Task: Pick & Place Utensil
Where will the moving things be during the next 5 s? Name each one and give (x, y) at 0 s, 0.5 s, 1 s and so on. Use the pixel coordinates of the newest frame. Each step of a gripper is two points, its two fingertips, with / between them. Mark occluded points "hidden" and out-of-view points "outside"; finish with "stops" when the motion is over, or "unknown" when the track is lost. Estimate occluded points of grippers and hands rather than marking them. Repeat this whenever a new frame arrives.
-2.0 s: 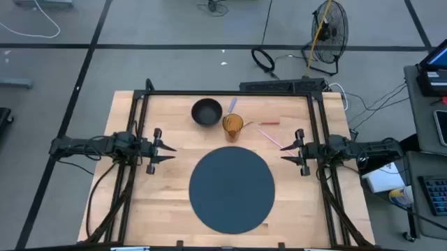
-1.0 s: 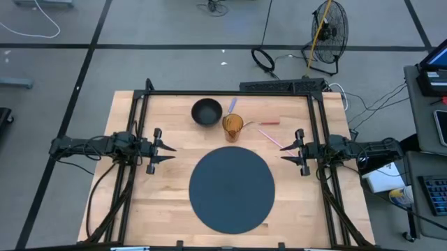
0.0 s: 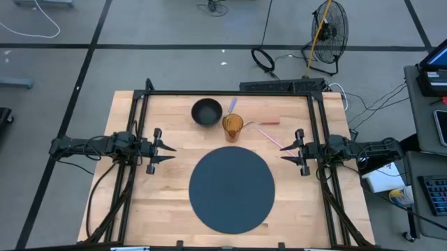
robot's left gripper: (176, 152)/(175, 158) (176, 152)/(175, 158) (177, 149)/(176, 155) (175, 147)/(174, 153) (174, 139)/(174, 144) (175, 122)/(177, 127) (181, 109)/(183, 115) (178, 104)/(182, 109) (186, 104)/(189, 111) (185, 96)/(190, 104) (187, 95)/(192, 102)
robot's right gripper: (281, 158)/(280, 152) (281, 157)/(280, 151) (281, 157)/(280, 151) (280, 156)/(279, 150) (277, 150)/(277, 145) (277, 150)/(276, 145) (279, 148)/(279, 141) (277, 140)/(278, 134) (271, 138)/(272, 132) (268, 141)/(268, 135) (267, 143)/(267, 137)

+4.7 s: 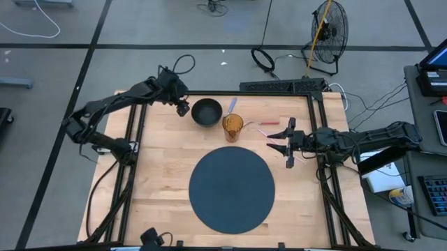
robot's left gripper: (184, 96)/(188, 103) (190, 99)/(195, 105) (196, 105)/(199, 110) stops

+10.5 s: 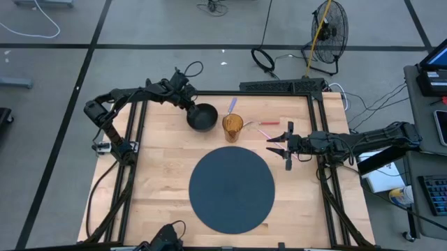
black bowl: (202, 118) (202, 118) (202, 118) (201, 123) (199, 132) (197, 142) (200, 156) (202, 170) (207, 182) (213, 189) (217, 190)
robot's left gripper: (198, 108)/(198, 108) (198, 108)/(198, 108) (198, 107)/(198, 108) (196, 107)/(196, 107) (194, 112)/(194, 112) (198, 128)/(198, 129) (205, 144)/(205, 144) (209, 156)/(209, 157) (212, 163)/(212, 163) (219, 175)/(219, 176) (223, 173)/(223, 174)

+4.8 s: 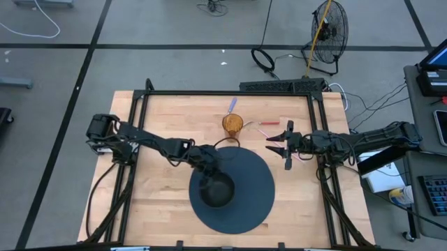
robot's left gripper: (222, 174)/(222, 174) (223, 173)/(223, 174) (222, 173)/(222, 174) (222, 173)/(222, 175) (223, 173)/(222, 175) (226, 172)/(225, 178) (219, 155)/(218, 161) (202, 137)/(202, 143) (197, 113)/(199, 119) (186, 99)/(189, 104) (191, 106)/(192, 112)
robot's right gripper: (266, 146)/(266, 140) (266, 146)/(266, 140) (266, 146)/(266, 140) (266, 146)/(266, 140) (266, 146)/(266, 140) (266, 146)/(266, 140) (266, 148)/(266, 142) (266, 152)/(266, 145) (265, 136)/(266, 130) (260, 122)/(262, 117) (263, 121)/(264, 116)

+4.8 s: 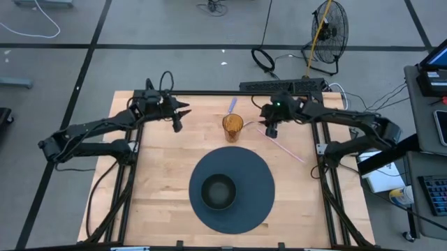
red-handled fork: (260, 124) (260, 124) (260, 124) (260, 124) (260, 122) (261, 121) (263, 120) (268, 118) (265, 117) (254, 115) (243, 125)
robot's right gripper: (259, 121)/(260, 116) (264, 123)/(265, 118) (267, 124)/(268, 119) (268, 124)/(269, 119) (269, 123)/(269, 122) (273, 125)/(274, 124) (276, 124)/(276, 124) (276, 120)/(276, 120) (274, 115)/(274, 114) (265, 113)/(265, 112) (256, 121)/(256, 120)

